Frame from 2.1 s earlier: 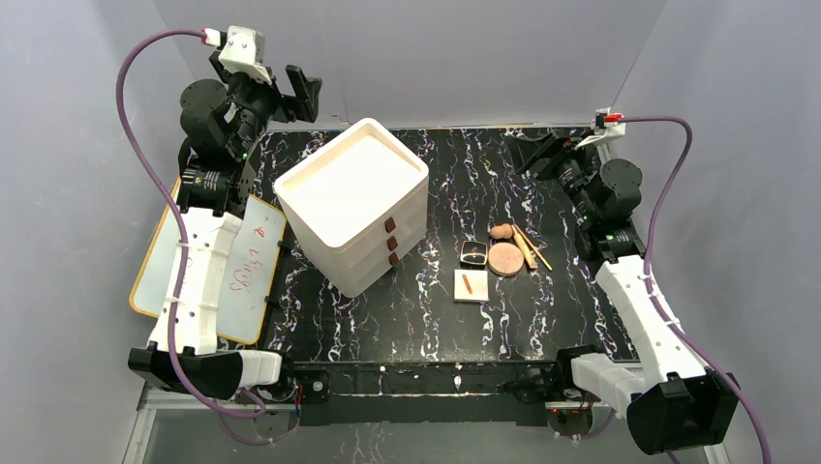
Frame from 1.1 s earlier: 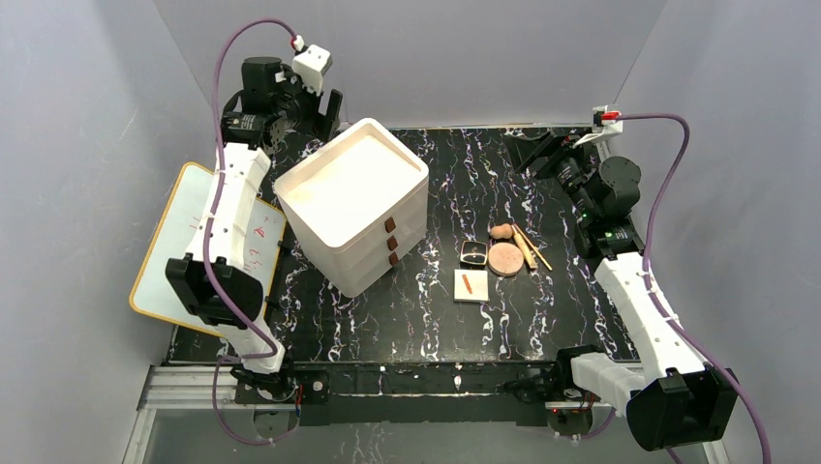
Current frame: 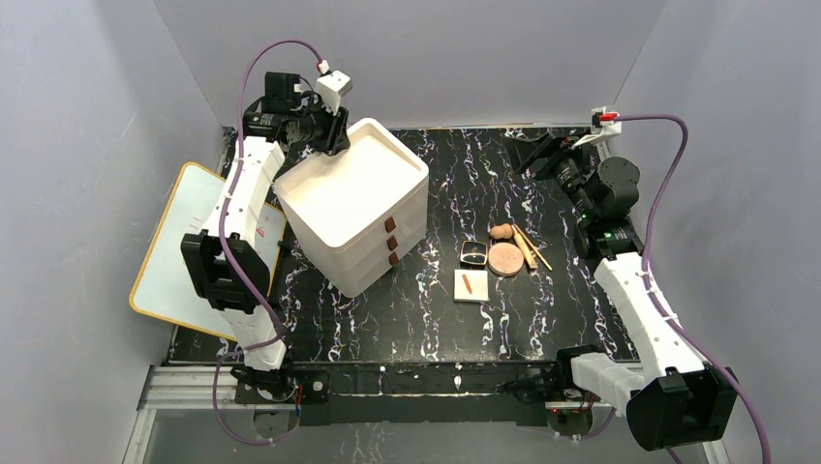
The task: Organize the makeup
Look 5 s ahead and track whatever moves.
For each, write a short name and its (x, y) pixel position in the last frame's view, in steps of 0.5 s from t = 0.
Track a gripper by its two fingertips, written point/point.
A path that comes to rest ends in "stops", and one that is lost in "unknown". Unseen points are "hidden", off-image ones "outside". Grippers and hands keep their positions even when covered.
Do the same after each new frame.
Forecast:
white drawer organizer: (351, 205) (352, 203) (353, 202) (354, 199) (354, 197) (354, 192) (354, 185) (354, 180) stops
white drawer with brown tab: (359, 203) (360, 201) (360, 199) (362, 195) (363, 193) (367, 191) (373, 189) (386, 192) (398, 198) stops
white drawer with brown tab: (363, 222) (364, 220) (364, 218) (366, 214) (366, 212) (365, 207) (365, 200) (364, 194) stops
left gripper: (328, 151)/(337, 153) (328, 150)/(337, 151) (328, 148)/(337, 149) (328, 145)/(337, 146) (328, 144)/(337, 145) (327, 139)/(336, 140) (328, 132)/(337, 133) (327, 127)/(336, 128) stops
right gripper: (516, 172)/(507, 140) (483, 198)/(472, 170) (446, 228)/(432, 204) (409, 252)/(401, 227) (402, 240)/(396, 222) (403, 232)/(399, 219) (408, 227)/(406, 217) (424, 227)/(423, 217) (432, 239)/(439, 220) (445, 254)/(476, 222) (459, 254)/(508, 233)

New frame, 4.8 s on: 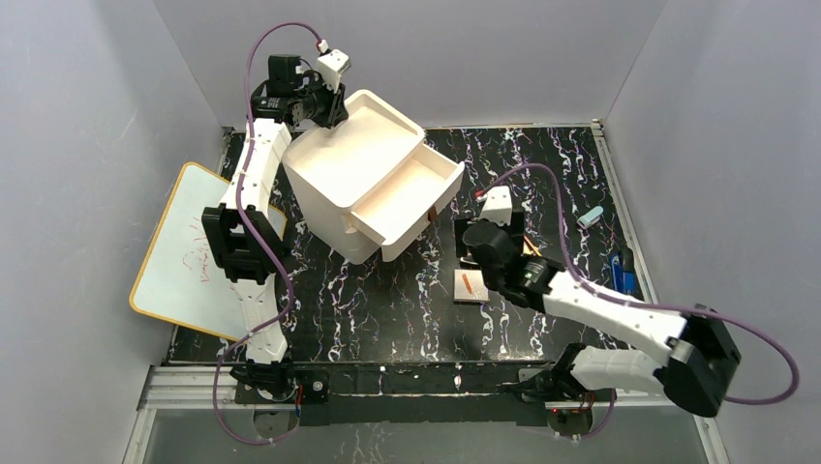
black square compact: (473, 253) (473, 253) (473, 253) hidden hidden hidden hidden hidden hidden (422, 184) (423, 189)
right gripper: (459, 254)/(518, 224) (459, 254)/(491, 247) (457, 258)/(486, 255) (456, 261)/(485, 257) (455, 256)/(483, 251) (453, 216)/(477, 213) (447, 180)/(468, 178) (417, 180)/(438, 178) (406, 182)/(428, 180) (411, 191)/(433, 188) (422, 192)/(448, 191)

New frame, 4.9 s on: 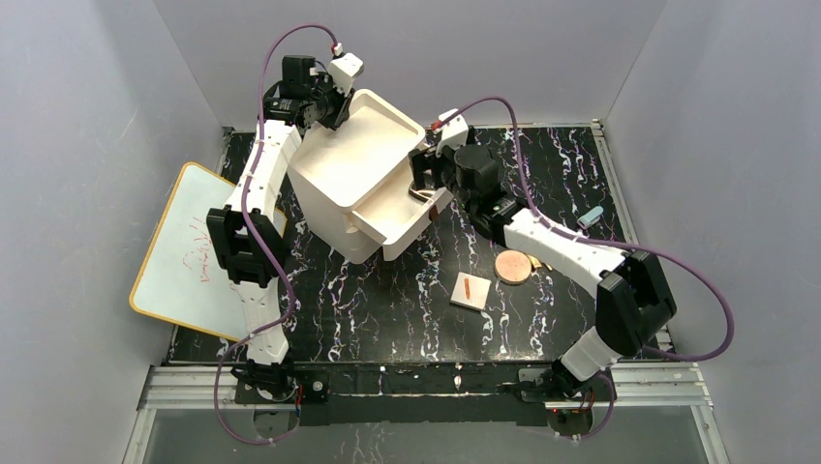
white square palette with orange stripe: (471, 291) (471, 291) (471, 291) (471, 291) (471, 291) (471, 291) (465, 277) (447, 228) (428, 179) (418, 190) (410, 203)
right gripper: (416, 186)/(440, 185) (448, 218)/(480, 217) (453, 257)/(492, 263) (449, 280)/(490, 291) (449, 287)/(489, 299) (450, 290)/(488, 301) (445, 278)/(481, 289) (429, 235)/(458, 242) (412, 192)/(436, 195) (406, 202)/(430, 201) (404, 215)/(427, 210)

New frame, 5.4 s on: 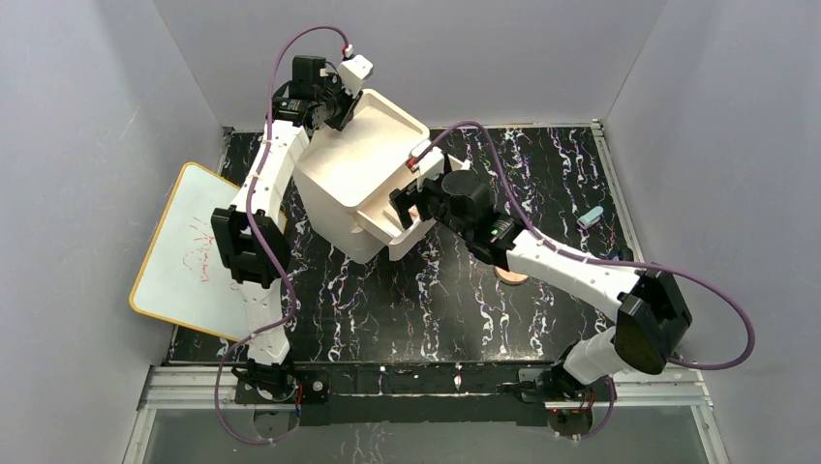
white drawer with brown tab: (408, 200) (408, 200) (408, 200) (392, 185) (371, 164) (366, 159) stops
white drawer with brown tab: (369, 191) (369, 191) (369, 191) (369, 187) (368, 182) (368, 181) (368, 181) (368, 181) (368, 181) (369, 182) (387, 194)
right gripper: (403, 226)/(425, 217) (420, 239)/(438, 231) (435, 258)/(449, 250) (418, 242)/(433, 242) (387, 215)/(403, 228) (383, 211)/(399, 226) (391, 211)/(405, 226) (398, 210)/(410, 225) (397, 199)/(405, 212) (404, 200)/(410, 205) (423, 210)/(428, 217)

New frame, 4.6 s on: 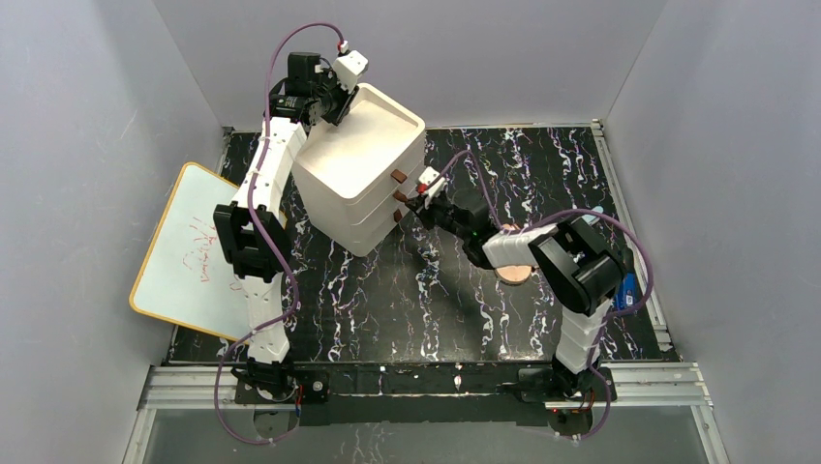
white drawer with brown tab: (369, 182) (391, 197) (409, 210) stops
orange makeup sponge: (502, 231) hidden (502, 231) hidden (502, 231) (502, 231) (502, 230) (502, 225) (479, 168) (439, 180) (432, 194)
right gripper: (407, 201)/(412, 206) (427, 213)/(432, 219) (452, 227)/(463, 243) (463, 215)/(481, 221) (483, 225)/(505, 225) (492, 231)/(511, 229) (494, 230)/(509, 228) (495, 225)/(508, 222) (482, 175)/(486, 161) (440, 186)/(442, 172) (453, 184)/(458, 154)

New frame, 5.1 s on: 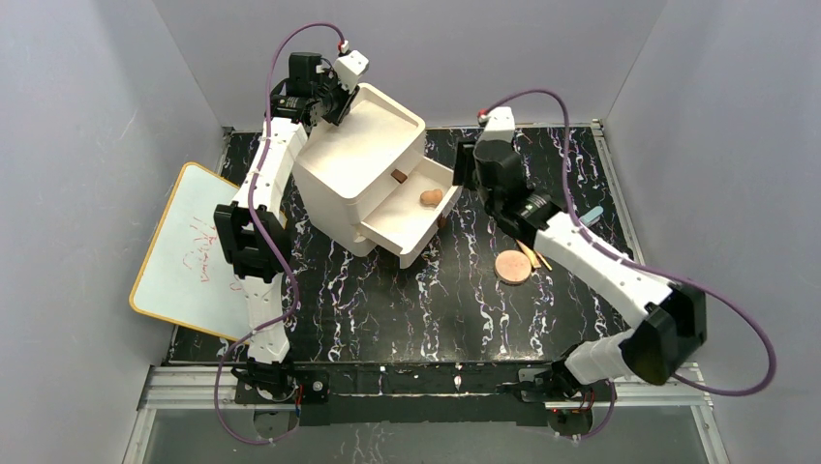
round peach powder compact: (513, 267) (513, 267) (513, 267) (513, 267) hidden hidden hidden hidden hidden hidden (407, 224)
right gripper: (458, 183)/(464, 149) (481, 252)/(519, 248) (486, 273)/(524, 261) (488, 285)/(522, 263) (489, 285)/(519, 262) (486, 258)/(513, 234) (478, 219)/(501, 197) (451, 220)/(474, 200) (423, 221)/(448, 204) (407, 232)/(443, 195) (402, 237)/(450, 183)

